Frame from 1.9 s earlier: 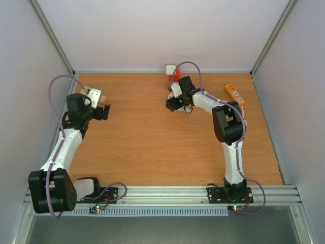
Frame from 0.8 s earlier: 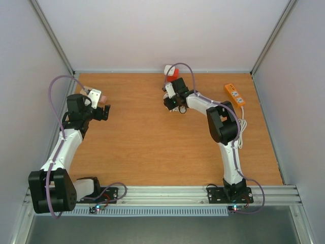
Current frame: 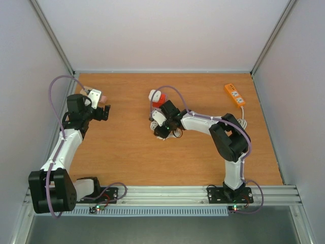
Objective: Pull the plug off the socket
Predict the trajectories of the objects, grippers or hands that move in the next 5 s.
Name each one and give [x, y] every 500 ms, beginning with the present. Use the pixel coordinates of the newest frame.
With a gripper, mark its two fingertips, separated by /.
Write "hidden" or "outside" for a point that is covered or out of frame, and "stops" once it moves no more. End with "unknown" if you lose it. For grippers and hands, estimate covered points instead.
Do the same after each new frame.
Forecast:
white plug adapter: [155, 96] [152, 110] [156, 114] [164, 112] [165, 111] [164, 110] [164, 110] [164, 110] [158, 116] [153, 128] [149, 139]
red cube socket: [159, 100] [156, 114] [160, 117] [166, 113] [168, 112] [166, 111] [166, 111] [166, 111] [160, 116] [154, 126] [150, 137]
purple power strip: [158, 107] [158, 120] [161, 122] [167, 117] [168, 116] [166, 115] [166, 115] [166, 114] [161, 119] [155, 130] [150, 141]
robot's left gripper: [92, 100]/[110, 106] [92, 100]/[110, 106] [92, 100]/[110, 106] [93, 100]/[111, 106] [93, 100]/[111, 106] [93, 100]/[111, 107] [93, 100]/[111, 107] [93, 100]/[111, 107] [95, 101]/[113, 108] [100, 100]/[117, 110] [119, 118]/[128, 136]
robot's right gripper: [155, 135]/[156, 129] [163, 150]/[163, 144] [175, 150]/[175, 144] [187, 144]/[190, 132] [184, 141]/[187, 128] [178, 128]/[180, 115] [175, 125]/[178, 113] [174, 122]/[175, 114] [170, 126]/[171, 117] [165, 138]/[165, 130] [162, 148]/[161, 139]

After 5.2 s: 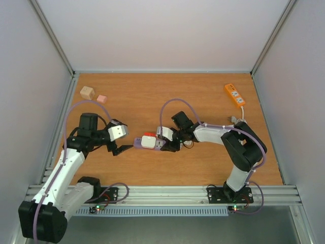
red cube socket: [150, 140] [150, 143] [151, 145] [151, 146] [151, 147] [151, 149] [151, 149] stops
purple power strip: [150, 144] [151, 147] [151, 149] [151, 149] [152, 149] [152, 150] [152, 150] stops
robot's left gripper: [128, 126]/[133, 146] [145, 137]/[145, 158] [147, 136]/[148, 155] [149, 137]/[149, 151] [151, 138]/[151, 149] [151, 140]/[151, 147] [152, 140]/[152, 145] [150, 139]/[150, 144] [149, 140]/[150, 145] [149, 142]/[149, 147] [149, 143]/[149, 146]
robot's right gripper: [162, 151]/[160, 142] [164, 157]/[162, 147] [165, 158]/[162, 148] [164, 157]/[162, 148] [165, 160]/[162, 147] [164, 157]/[162, 141] [160, 157]/[158, 138] [155, 158]/[153, 140] [153, 156]/[152, 143] stops

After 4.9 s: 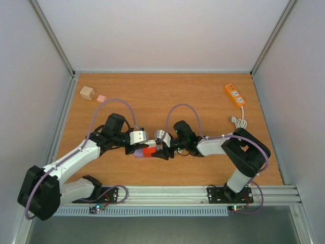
white plug adapter: [149, 143] [149, 144] [148, 144] [147, 143] [147, 140] [147, 138] [147, 137] [147, 139] stops
robot's left gripper: [149, 143]/[149, 146] [148, 143]/[149, 147] [148, 144]/[148, 147] [148, 141]/[148, 144] [147, 140]/[147, 143] [148, 135]/[148, 138] [147, 133]/[147, 136] [147, 139]/[147, 142] [147, 140]/[147, 143] [145, 137]/[145, 144] [144, 137]/[144, 142]
robot's right gripper: [153, 156]/[151, 144] [153, 157]/[151, 145] [153, 158]/[150, 145] [152, 158]/[150, 145] [152, 158]/[150, 145] [148, 155]/[146, 137] [151, 149]/[149, 132] [152, 144]/[151, 135] [152, 143]/[151, 140] stops

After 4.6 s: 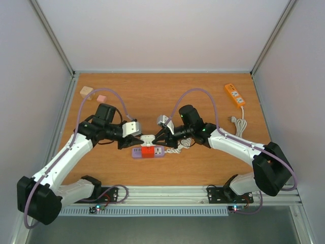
white plug adapter: [148, 140] [148, 139] [148, 137] [146, 128] [146, 124] [148, 123] [148, 123] [148, 122] [147, 122] [147, 123] [148, 126]
robot's left gripper: [143, 136]/[144, 142] [144, 138]/[144, 141] [144, 136]/[144, 139] [141, 127]/[141, 130] [141, 122]/[141, 125] [143, 122]/[143, 125] [143, 122]/[143, 125] [143, 122]/[143, 125] [142, 122]/[143, 125] [143, 123]/[143, 126] [144, 127]/[144, 130]
robot's right gripper: [153, 143]/[152, 140] [153, 142]/[152, 139] [153, 142]/[153, 129] [157, 128]/[158, 113] [158, 128]/[160, 113] [153, 134]/[153, 118] [152, 135]/[152, 120] [152, 133]/[153, 118] stops

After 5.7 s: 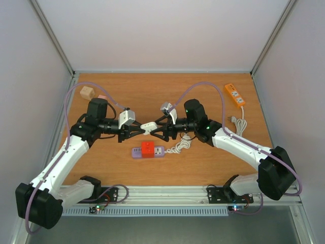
white plug adapter: [149, 128] [149, 127] [149, 127] [148, 125] [140, 119] [120, 107] [110, 107] hidden hidden hidden hidden
robot's left gripper: [145, 128]/[146, 132] [146, 128]/[146, 131] [146, 127]/[147, 131] [145, 127]/[145, 129] [137, 119]/[138, 121] [116, 109]/[118, 111] [107, 108]/[109, 109] [107, 100]/[110, 102] [110, 98]/[114, 101] [112, 99]/[122, 107] [118, 98]/[131, 109]
robot's right gripper: [152, 134]/[154, 120] [152, 133]/[154, 119] [150, 130]/[152, 116] [151, 130]/[153, 111] [151, 120]/[158, 100] [154, 116]/[163, 97] [155, 121]/[163, 103] [155, 123]/[163, 106] [155, 123]/[163, 106] [157, 122]/[165, 105] [161, 124]/[168, 106]

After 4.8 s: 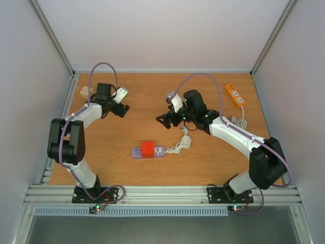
red cube socket: [148, 149] [148, 149] [148, 149] [148, 149] [148, 149] [145, 150] [142, 152] stops
purple power strip: [148, 152] [148, 152] [148, 152] [148, 152] [148, 152] [145, 152] [142, 154] stops
robot's left gripper: [116, 99]/[129, 109] [124, 106]/[134, 120] [138, 127]/[142, 144] [146, 139]/[147, 157] [148, 143]/[149, 157] [144, 144]/[144, 156] [139, 146]/[138, 159] stops
robot's right gripper: [158, 121]/[166, 105] [166, 133]/[171, 115] [169, 146]/[170, 127] [169, 150]/[168, 132] [166, 153]/[165, 135] [160, 157]/[157, 139] [152, 163]/[149, 146] [147, 162]/[145, 151] stops

